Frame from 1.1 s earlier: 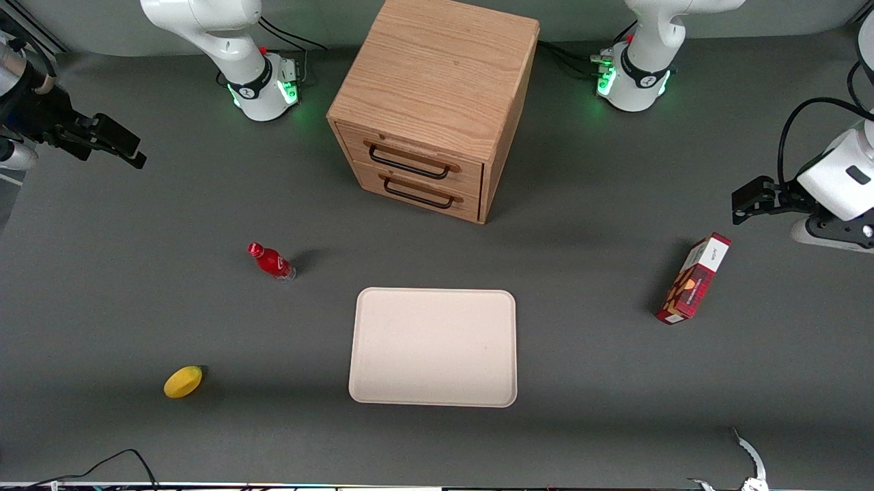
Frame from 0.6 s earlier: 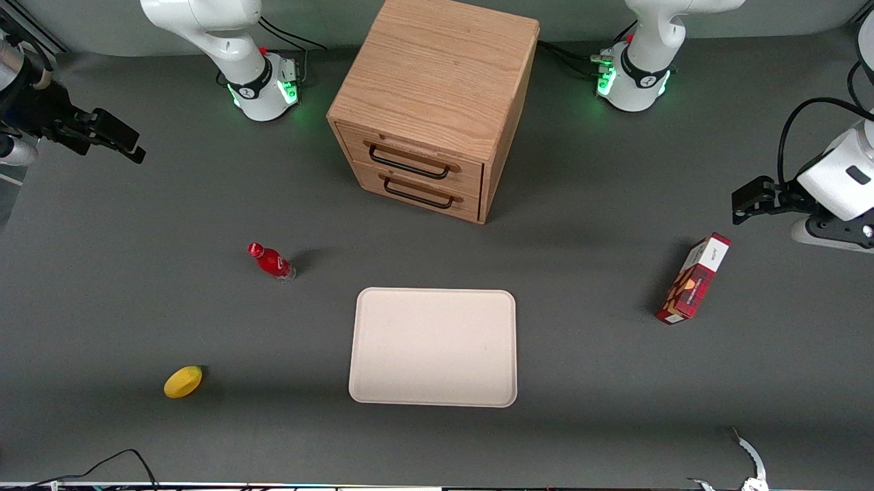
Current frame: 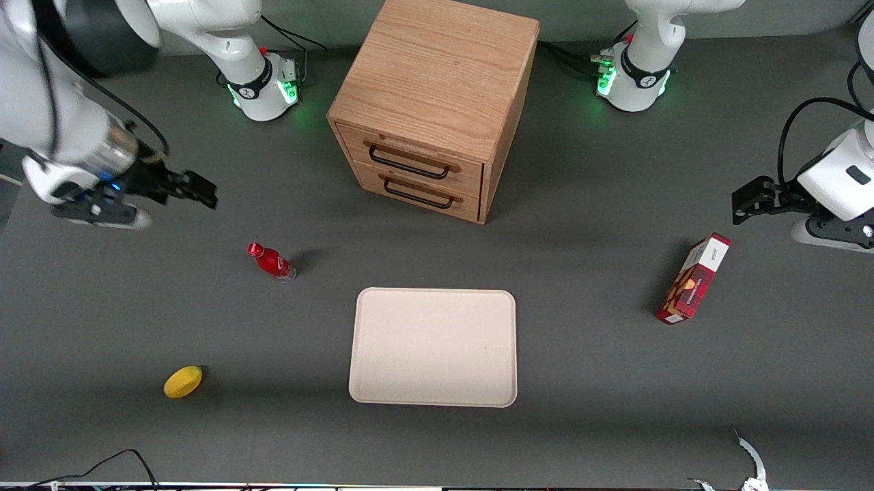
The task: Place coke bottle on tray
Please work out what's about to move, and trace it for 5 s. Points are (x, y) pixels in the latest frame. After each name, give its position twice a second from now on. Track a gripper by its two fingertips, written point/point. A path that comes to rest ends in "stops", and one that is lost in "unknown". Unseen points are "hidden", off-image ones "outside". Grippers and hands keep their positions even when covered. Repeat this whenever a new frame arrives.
red coke bottle: (273, 262) (273, 262) (273, 262) (273, 262) (256, 256) (229, 247) (253, 270) (325, 337) (352, 360) (360, 360) (364, 359)
gripper: (167, 199)/(213, 203) (219, 246)/(257, 251) (241, 249)/(276, 255) (253, 253)/(265, 255) (241, 251)/(254, 253) (172, 222)/(188, 223) (225, 249)/(241, 252) (304, 327)/(317, 334) (334, 348)/(345, 356) (344, 348)/(355, 356) (350, 345)/(360, 354)

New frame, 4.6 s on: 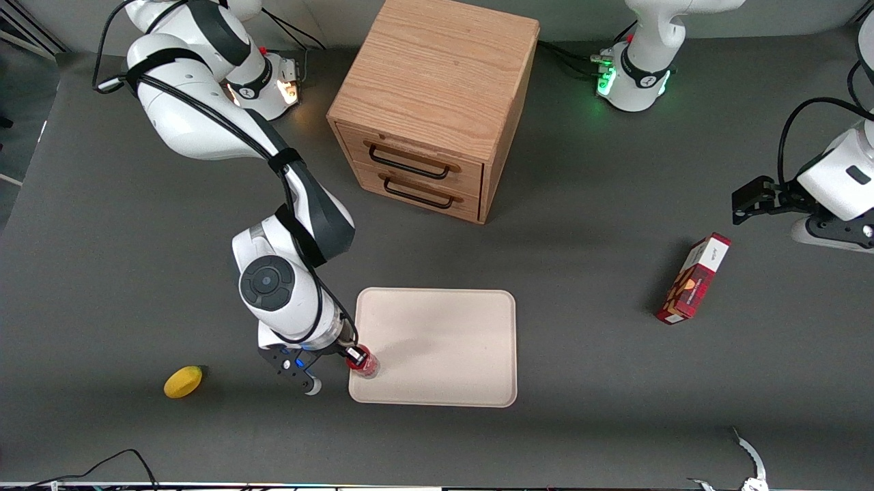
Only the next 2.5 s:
gripper: (346, 347)/(356, 356) (350, 345)/(361, 354) (329, 341)/(360, 367) (220, 271)/(267, 290) (86, 188)/(140, 196) (108, 173)/(155, 179)

